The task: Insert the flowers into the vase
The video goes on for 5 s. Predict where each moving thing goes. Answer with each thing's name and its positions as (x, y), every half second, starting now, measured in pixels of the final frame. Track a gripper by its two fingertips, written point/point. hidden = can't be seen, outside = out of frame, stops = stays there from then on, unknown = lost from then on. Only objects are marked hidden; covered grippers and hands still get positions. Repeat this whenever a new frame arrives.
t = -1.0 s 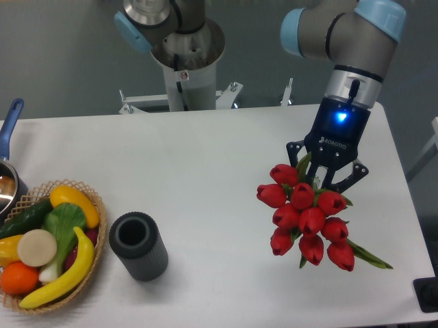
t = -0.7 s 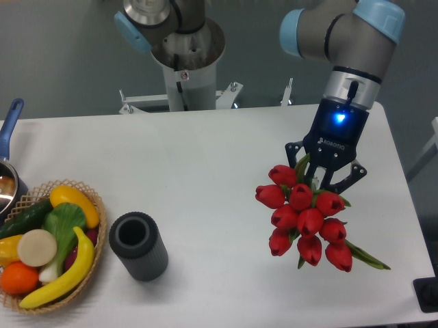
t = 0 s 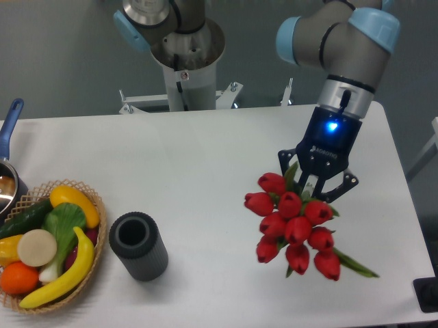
red tulip bouquet: (298, 223) (243, 227) (168, 213) (115, 197) (86, 196) (64, 199) (72, 217) (90, 223) (101, 221) (106, 225) (110, 229)
gripper: (306, 217)/(294, 213) (261, 238)/(250, 231) (192, 234)/(183, 226) (141, 224)/(133, 214) (105, 221)/(99, 209) (89, 223)/(84, 211) (91, 234)/(86, 223) (107, 237)/(101, 225) (117, 237)/(111, 225) (121, 240)/(115, 228) (126, 244)/(117, 225)

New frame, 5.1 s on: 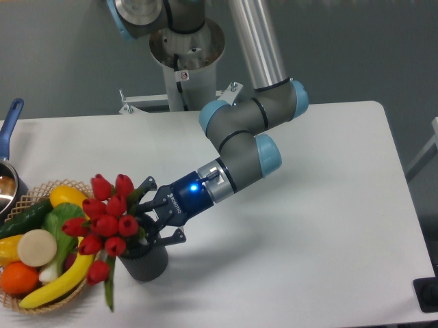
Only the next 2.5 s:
red tulip bouquet: (111, 229) (120, 234) stops
gripper: (127, 245)/(117, 225) (148, 251)/(126, 211) (183, 243)/(156, 210) (286, 217)/(246, 197) (366, 164)/(316, 158) (369, 123)/(327, 112)

